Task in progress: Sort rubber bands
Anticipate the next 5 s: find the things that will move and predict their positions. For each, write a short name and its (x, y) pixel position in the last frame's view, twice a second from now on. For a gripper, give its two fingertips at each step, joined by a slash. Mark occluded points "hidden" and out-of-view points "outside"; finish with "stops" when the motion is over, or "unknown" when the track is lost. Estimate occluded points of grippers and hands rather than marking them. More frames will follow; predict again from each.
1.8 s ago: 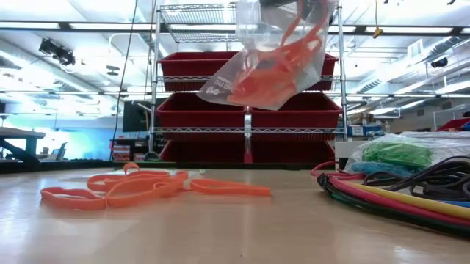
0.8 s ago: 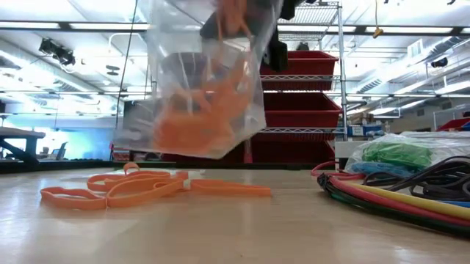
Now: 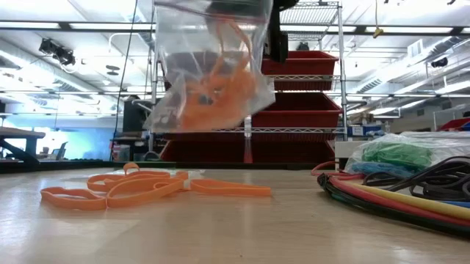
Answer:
clear zip bag of orange bands: (211, 63) (281, 31) (356, 37) (342, 43) (329, 37) (310, 35) (281, 60) (274, 65) (273, 60) (276, 60) (278, 60)
orange rubber band: (229, 53) (303, 31) (367, 38) (345, 50) (329, 38) (308, 41) (283, 72) (283, 82) (283, 76) (280, 74) (278, 74)
orange rubber band: (73, 199) (73, 199) (73, 199) (76, 199) (60, 198) hidden hidden (273, 10) (283, 22) (266, 28) (256, 33)
robot's left gripper: outside (164, 8)/outside (92, 148)/(31, 137) (71, 220)/(6, 240) (34, 190)/(33, 190) outside outside (257, 12)/(257, 12) outside outside (180, 51)/(159, 45)
robot's right gripper: (207, 13)/(207, 13) outside outside outside outside outside (260, 9)/(260, 9) (258, 9)/(258, 9) (258, 6)/(258, 6) (259, 4)/(259, 4) outside

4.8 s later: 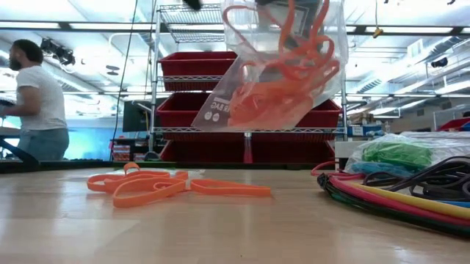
orange rubber band: (149, 191) (151, 192) (152, 192) (174, 191) (181, 191) stops
orange rubber band: (119, 183) (119, 183) (119, 183) (119, 183) (124, 183) (133, 182) (125, 181) (126, 180) (131, 176) (151, 67) (131, 153)
orange rubber band: (144, 173) (144, 173) (144, 173) (144, 173) (144, 173) (143, 173) (137, 174) (137, 173) (137, 172) (159, 73) (157, 146)
robot's left gripper: (201, 9)/outside (152, 129)/(119, 120) (154, 192)/(117, 208) (153, 223)/(147, 226) (104, 204)/(102, 205) (104, 187)/(85, 195) (96, 164)/(81, 174) (113, 177)/(101, 186) (111, 170)/(109, 171) (141, 60)/(141, 60) (148, 80)/(143, 79)

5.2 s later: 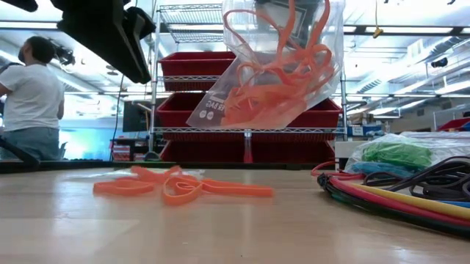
clear zip bag of orange bands: (275, 58) (275, 57) (266, 55) (261, 53) (259, 53) (257, 54) (255, 54) (250, 55) (250, 56) (261, 59) (263, 61)
orange rubber band: (272, 74) (272, 73) (264, 72) (259, 69) (257, 70) (255, 71) (253, 72) (251, 73) (251, 72) (258, 75) (260, 80)
orange rubber band: (254, 36) (254, 35) (246, 34) (242, 31) (240, 32) (238, 33) (236, 35) (226, 45) (226, 47) (244, 34) (243, 44)
orange rubber band: (123, 188) (123, 188) (123, 188) (127, 188) hidden hidden hidden (257, 19) (256, 18) (283, 29) (284, 33)
robot's left gripper: (148, 80)/(141, 79) (115, 141)/(104, 139) (103, 184)/(75, 188) (125, 205)/(107, 213) (90, 161)/(90, 161) outside outside (261, 18)/(261, 18) (255, 6)/(251, 2) outside (145, 90)/(129, 100)
robot's right gripper: (258, 1)/(258, 1) (258, 1)/(258, 1) (253, 1)/(253, 2) outside outside outside (245, 2)/(245, 3) (242, 3)/(242, 3) (243, 1)/(243, 2) (250, 5)/(250, 6) (249, 5)/(249, 6)

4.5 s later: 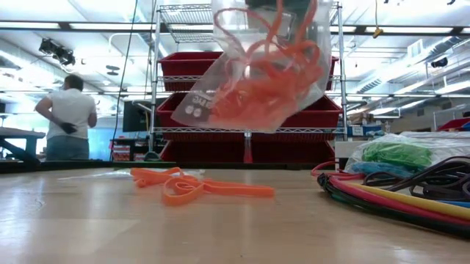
clear zip bag of orange bands: (261, 59) (263, 61) (261, 62) (259, 61) (256, 59) (250, 53) (246, 53) (244, 52) (244, 50) (246, 52) (249, 53)
orange rubber band: (258, 75) (260, 80) (257, 85) (255, 83) (253, 79) (246, 71) (244, 72) stops
orange rubber band: (244, 34) (243, 44) (239, 53) (238, 47) (235, 41) (229, 35) (223, 47) (220, 48) (220, 45) (221, 46) (223, 47)
orange rubber band: (283, 29) (284, 33) (282, 35) (280, 38) (278, 40) (270, 41) (258, 46) (252, 46) (253, 44) (256, 45) (259, 45)
orange rubber band: (156, 175) (157, 175) (161, 175) (154, 140) (148, 111) hidden (235, 7) (243, 5) (256, 10) (268, 20) (280, 31)
orange rubber band: (151, 180) (151, 180) (154, 180) (152, 180) (151, 179) (151, 179) (151, 179) (151, 179) (147, 176) (140, 172) (133, 168)
robot's left gripper: outside (145, 90)/(129, 100) (159, 181)/(150, 194) (157, 203)/(156, 204) (147, 66)/(146, 66) outside (257, 2)/(257, 1) outside outside (157, 29)/(131, 11) (140, 173)/(132, 181)
robot's right gripper: (250, 5)/(250, 6) (249, 5)/(249, 6) (247, 8)/(247, 9) (248, 9)/(248, 10) (245, 3)/(245, 4) outside outside outside outside stops

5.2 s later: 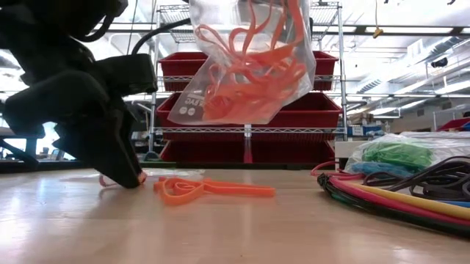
clear zip bag of orange bands: (248, 53) (248, 53) (248, 52) (245, 49) (243, 44) (241, 38) (229, 34) (229, 35) (229, 35) (238, 41) (239, 47)
orange rubber band: (243, 76) (243, 76) (243, 76) (240, 72) (237, 66) (234, 59) (223, 57) (222, 57) (220, 56) (231, 61) (236, 74)
orange rubber band: (223, 47) (223, 46) (223, 45) (220, 45) (214, 40) (207, 34) (197, 33) (195, 36) (199, 21) (211, 25) (214, 45)
orange rubber band: (260, 45) (260, 45) (260, 45) (254, 44) (251, 40) (249, 35) (238, 34) (237, 34) (238, 33) (248, 39) (248, 50)
orange rubber band: (282, 33) (282, 33) (282, 32) (275, 31) (270, 34) (265, 37) (254, 43) (251, 40) (256, 42) (267, 39) (264, 38)
orange rubber band: (123, 178) (123, 169) hidden hidden hidden (220, 11) (211, 10) (206, 13) (210, 9) (218, 13) (227, 27)
robot's left gripper: (141, 185)/(135, 190) (123, 184)/(122, 184) outside outside (256, 2)/outside outside outside outside outside outside (128, 161)/(101, 169)

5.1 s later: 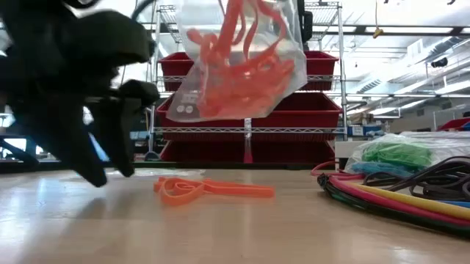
clear zip bag of orange bands: (239, 48) (255, 55) (268, 60) (265, 59) (268, 59) (248, 50) (222, 23) (221, 19) (220, 17) (228, 25) (237, 35)
orange rubber band: (236, 76) (251, 83) (264, 89) (260, 87) (262, 85) (244, 78) (217, 49) (215, 44) (211, 43) (221, 52) (234, 63)
orange rubber band: (214, 48) (227, 51) (239, 57) (236, 55) (238, 48) (221, 50) (194, 22) (191, 20) (191, 17) (202, 23) (216, 32)
orange rubber band: (248, 53) (264, 58) (278, 62) (275, 61) (278, 59) (258, 56) (230, 32) (228, 28) (225, 27) (234, 33) (246, 42)
orange rubber band: (263, 38) (282, 40) (298, 43) (293, 43) (300, 43) (275, 40) (246, 30) (243, 26) (239, 23) (250, 28) (265, 35)
orange rubber band: (229, 29) (244, 32) (258, 36) (255, 34) (257, 32) (238, 35) (207, 19) (205, 20) (204, 18) (215, 22) (229, 28)
orange rubber band: (169, 183) (169, 183) (169, 183) (165, 147) (157, 57) hidden hidden hidden (217, 7) (230, 12) (247, 18)
robot's left gripper: (131, 173)/(105, 182) (172, 150)/(154, 153) (176, 163)/(157, 163) (184, 186)/(172, 188) (154, 122)/(154, 122) outside outside outside outside outside (161, 19)/(135, 17)

